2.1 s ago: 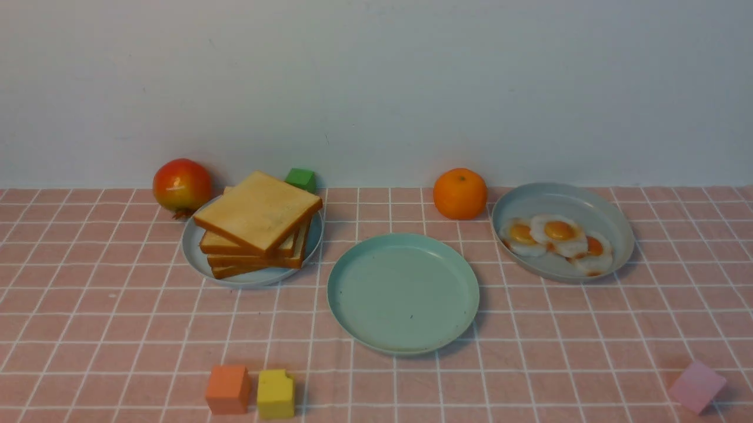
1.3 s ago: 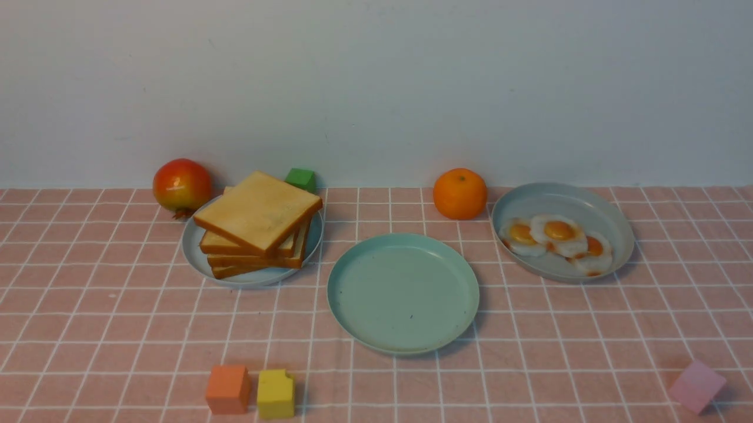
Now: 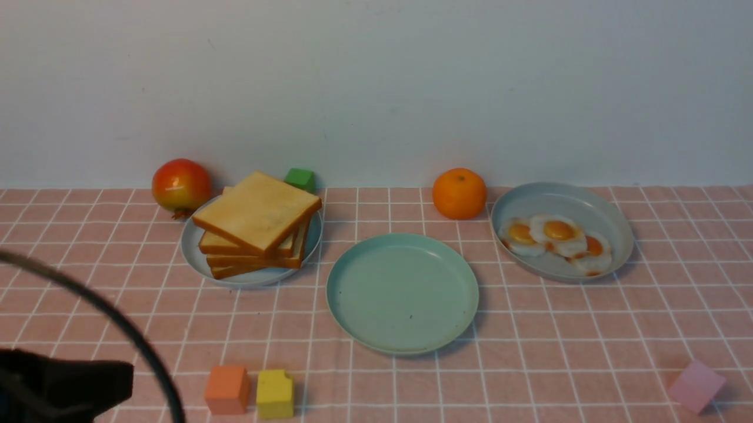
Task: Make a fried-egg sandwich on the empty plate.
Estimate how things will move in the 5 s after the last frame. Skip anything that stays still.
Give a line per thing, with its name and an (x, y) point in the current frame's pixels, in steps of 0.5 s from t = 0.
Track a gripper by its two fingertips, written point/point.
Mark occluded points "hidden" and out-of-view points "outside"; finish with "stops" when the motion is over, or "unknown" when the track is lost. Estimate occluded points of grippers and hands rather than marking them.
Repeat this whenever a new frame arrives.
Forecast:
toast slice: (258, 213) (258, 213) (258, 213) (258, 213) (258, 213) (258, 213) (322, 221) (387, 230) (398, 278) (400, 286) (402, 295)
robot's left gripper: (120, 375)/(121, 375) (259, 359)/(260, 360) (270, 289)/(271, 290) (275, 220)/(277, 220) (270, 212)/(297, 226) (266, 221)/(295, 236) (281, 228)/(286, 231) (402, 194)/(407, 197) (426, 292)/(430, 296) (422, 289)/(439, 304) (414, 218)/(450, 235)

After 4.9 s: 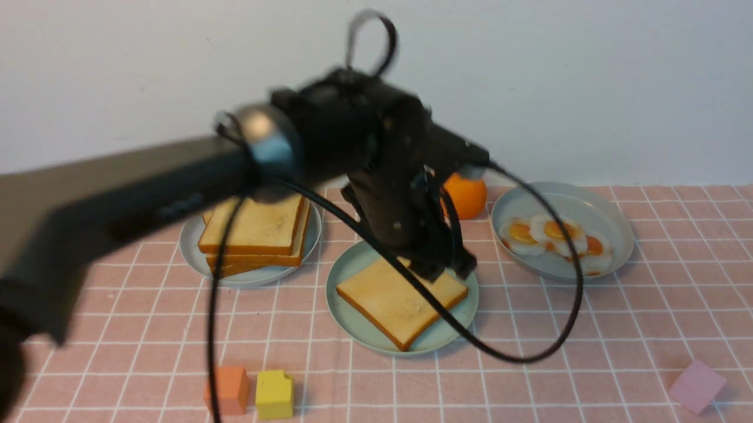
fried egg: (559, 234) (559, 234) (559, 234) (559, 234) (563, 232) (566, 229) (541, 221) (466, 239) (407, 271) stops
robot's left gripper: (411, 250)/(447, 271) (358, 252)/(360, 253) (166, 371)/(167, 372) (160, 340)/(161, 341) (160, 341)/(162, 342) (155, 359)/(157, 360) (154, 362)/(155, 363) (145, 352)/(147, 353) (145, 352)/(146, 353) (145, 352)/(146, 353) (142, 366)/(143, 367)
robot's right gripper: outside (662, 257)/(670, 252) (562, 256)/(586, 240) (546, 261)/(575, 235) (554, 261)/(570, 244) (564, 246)/(564, 245) (571, 218)/(572, 217) (449, 281)/(449, 280) (402, 315)/(402, 313) (403, 297)/(406, 292) (411, 300)/(434, 272)

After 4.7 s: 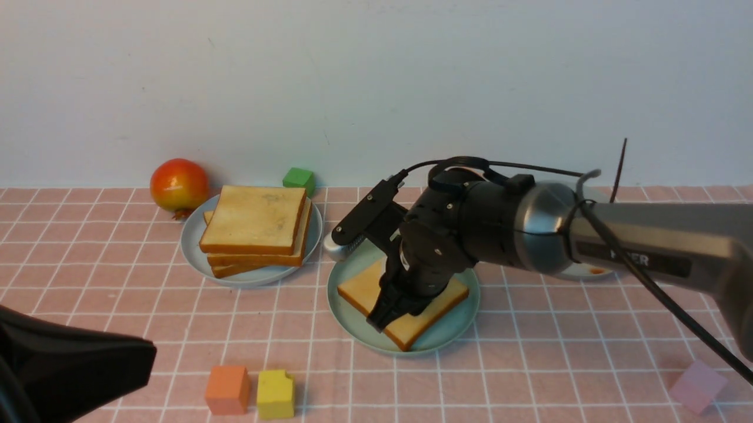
toast slice: (253, 220) (253, 220) (253, 220) (253, 220) (253, 220) (253, 220) (252, 219) (250, 217) (253, 217) (324, 239) (390, 261)
robot's left gripper: (144, 356)/(145, 357) (184, 372)/(185, 373) (249, 285)/(250, 285) (247, 224)/(248, 224) (255, 228)/(265, 241) (264, 223)/(274, 247) (260, 211)/(271, 238) (264, 226)/(272, 252) (268, 234)/(270, 239) (375, 210)/(381, 215) (431, 265)/(437, 269)
robot's right gripper: (397, 304)/(410, 286) (476, 246)/(495, 227) (739, 343)/(742, 342) outside outside outside outside outside outside outside outside

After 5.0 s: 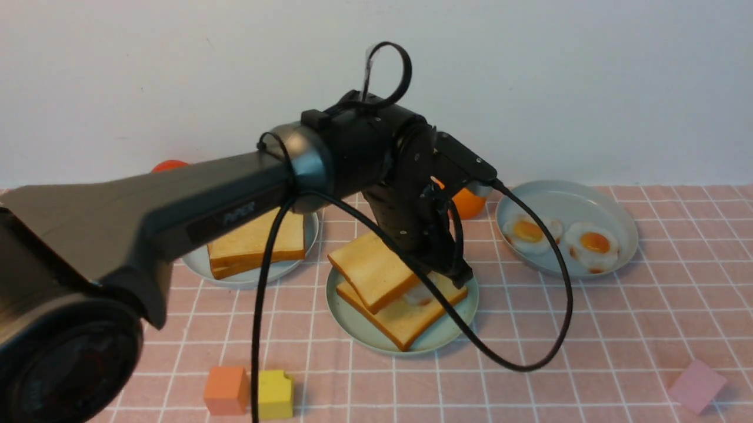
toast slice: (389, 261) (395, 265) (400, 269) stops
robot's left gripper: (430, 263)/(436, 268) (433, 273)/(439, 276) (450, 262)/(457, 265) (446, 277)/(453, 281) (434, 271)/(464, 285) (451, 118)/(453, 118) (307, 210)/(308, 211) (184, 385)/(185, 386) outside outside outside

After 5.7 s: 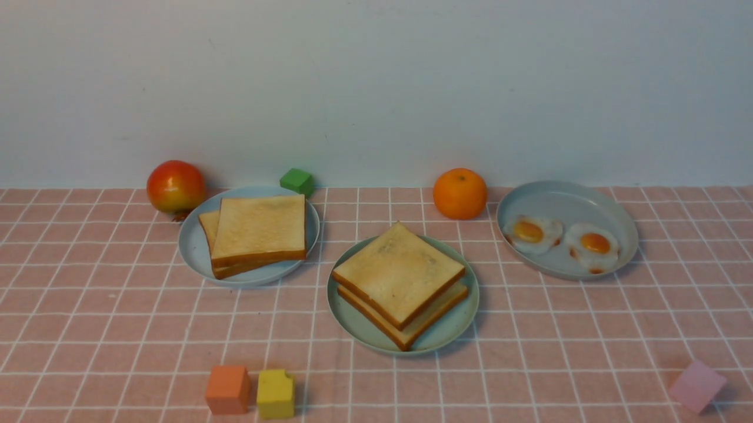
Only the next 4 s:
robot's left gripper: outside (48, 390)/(49, 391) outside stops

